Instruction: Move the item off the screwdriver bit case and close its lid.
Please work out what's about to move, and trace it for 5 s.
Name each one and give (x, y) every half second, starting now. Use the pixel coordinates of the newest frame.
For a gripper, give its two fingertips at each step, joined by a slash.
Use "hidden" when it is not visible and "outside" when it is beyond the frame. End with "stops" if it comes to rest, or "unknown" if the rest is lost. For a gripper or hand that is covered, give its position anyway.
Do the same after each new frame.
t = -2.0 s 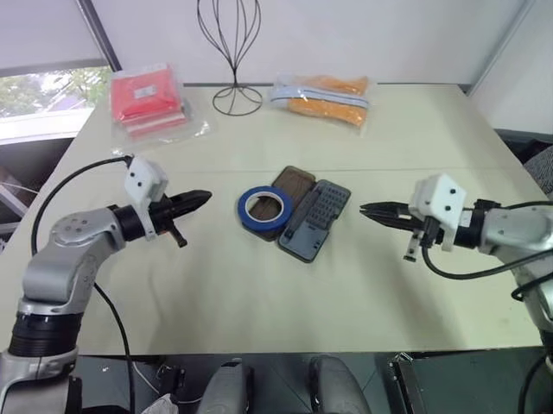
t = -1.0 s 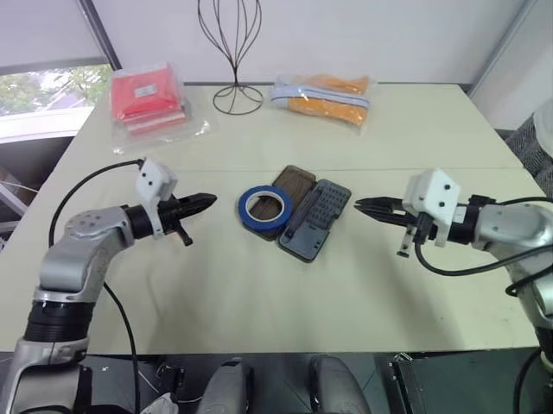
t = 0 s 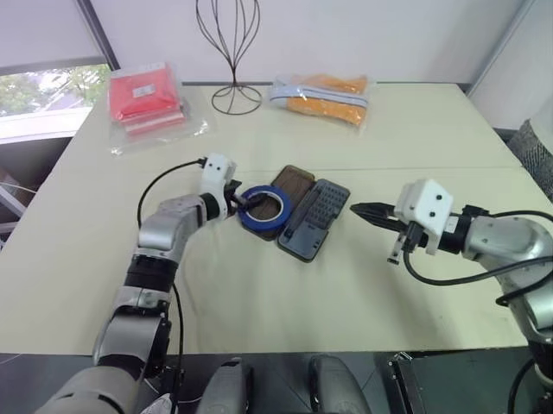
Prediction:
blue tape roll: (264, 208) (264, 208) (261, 212) (223, 194) (150, 215) (109, 242) (106, 244) stops
left gripper: (242, 182)/(266, 197) (238, 196)/(264, 201) (246, 205)/(257, 203) (210, 189)/(215, 185) (131, 214)/(135, 209) (102, 238)/(107, 234) (154, 211)/(172, 215) (206, 184)/(237, 195) (223, 186)/(251, 204) (225, 189)/(251, 205) (239, 207)/(257, 210)
right gripper: (350, 206)/(350, 209) (351, 205)/(351, 208) (350, 203)/(350, 205) (347, 203)/(347, 205) (336, 204)/(336, 207) (332, 202)/(332, 207) (338, 187)/(330, 198) (343, 173)/(329, 190) (338, 158)/(317, 193) (331, 156)/(309, 187) (345, 150)/(321, 184)

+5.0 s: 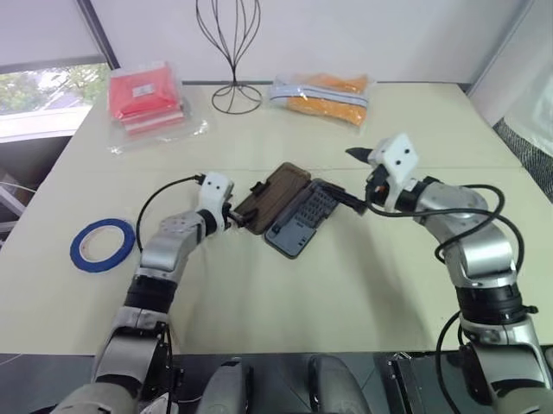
screwdriver bit case with brown lid: (289, 210) (289, 224) (289, 239) (293, 265) (296, 271) stops
left gripper: (239, 207)/(257, 210) (246, 212)/(257, 213) (252, 217)/(256, 215) (263, 230)/(265, 228) (269, 230)/(271, 231) (276, 226)/(279, 234) (276, 233)/(279, 239) (276, 257)/(278, 260) (271, 295)/(273, 298) (272, 298)/(274, 300) (271, 292)/(273, 294)
right gripper: (345, 150)/(321, 184) (352, 148)/(325, 180) (360, 145)/(330, 177) (361, 143)/(331, 174) (361, 142)/(331, 174) (362, 143)/(332, 175) (360, 145)/(330, 177) (355, 150)/(327, 181) (349, 158)/(325, 191) (335, 186)/(325, 223) (314, 196)/(307, 228)

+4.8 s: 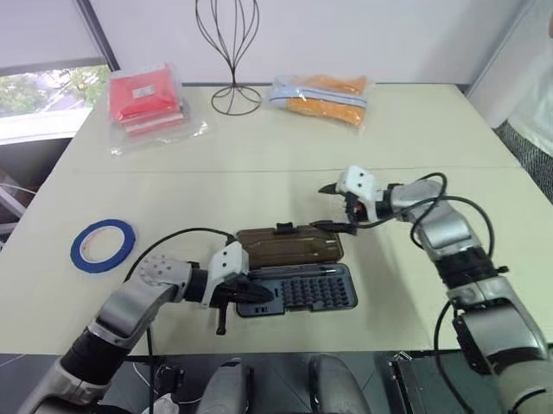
screwdriver bit case with brown lid: (294, 270) (294, 270) (286, 265) (283, 258) (280, 251) (278, 246) (282, 251) (283, 255) (286, 272) stops
left gripper: (273, 295)/(275, 298) (269, 287)/(270, 290) (262, 279)/(264, 281) (254, 255)/(256, 258) (247, 232)/(248, 234) (249, 212)/(250, 215) (257, 215)/(258, 217) (255, 221)/(257, 223) (259, 251)/(261, 254) (268, 247)/(269, 249) (276, 242)/(276, 245)
right gripper: (317, 191)/(309, 224) (309, 203)/(303, 233) (300, 225)/(302, 229) (300, 217)/(302, 221) (301, 209)/(303, 213) (302, 203)/(304, 206) (310, 197)/(308, 224) (360, 182)/(347, 223) (372, 181)/(356, 221) (347, 228)/(337, 255) (322, 275)/(317, 289)

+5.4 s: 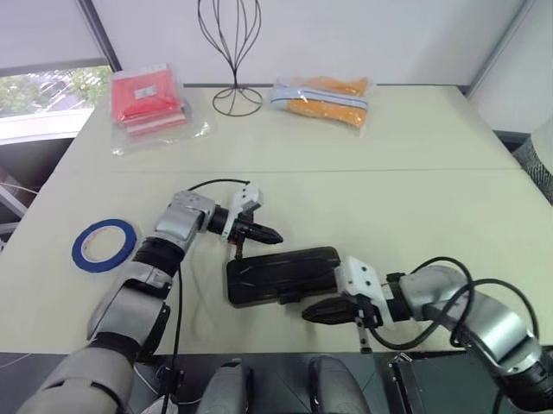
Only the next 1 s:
left gripper: (283, 239)/(283, 241) (288, 247)/(288, 249) (289, 248)/(289, 251)
right gripper: (302, 313)/(302, 317) (283, 299)/(284, 303) (280, 295)/(281, 298)

